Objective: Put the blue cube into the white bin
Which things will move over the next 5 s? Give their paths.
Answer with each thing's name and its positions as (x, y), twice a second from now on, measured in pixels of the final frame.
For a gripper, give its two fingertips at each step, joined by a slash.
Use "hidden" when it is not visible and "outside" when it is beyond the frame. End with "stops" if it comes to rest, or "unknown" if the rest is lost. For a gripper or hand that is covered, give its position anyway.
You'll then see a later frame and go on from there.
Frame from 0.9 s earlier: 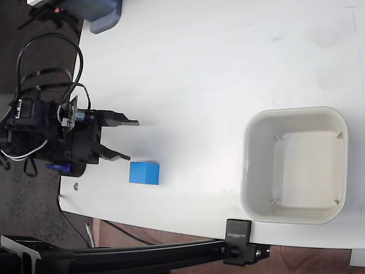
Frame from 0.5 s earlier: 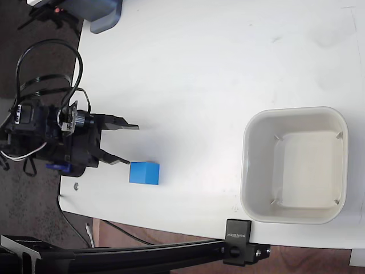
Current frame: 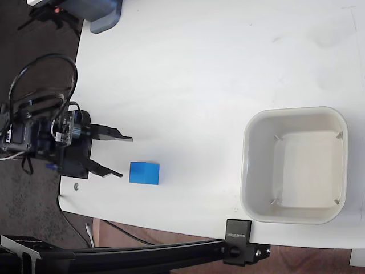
blue cube: (144, 173) (144, 173) (144, 173) (144, 173) (144, 173) (144, 173) (161, 156) (182, 135) (215, 131) (292, 179) (311, 174)
black robot gripper: (132, 139)/(122, 176) (133, 154)/(129, 191) (139, 156)/(134, 192) (144, 156)/(140, 191) (147, 154)/(145, 186) (153, 158)/(152, 186) (170, 140)/(169, 169) (190, 117)/(188, 147) (220, 109)/(218, 149) (280, 136)/(281, 175) (291, 136)/(286, 190)

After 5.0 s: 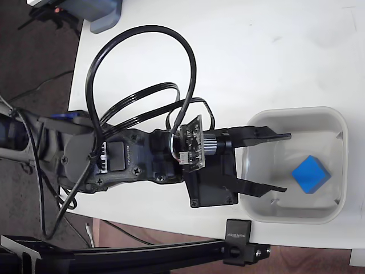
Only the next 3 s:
black robot gripper: (291, 136)/(286, 190) (227, 123)/(219, 171) (162, 110)/(151, 152) (139, 121)/(128, 158) (138, 126)/(128, 162) stops

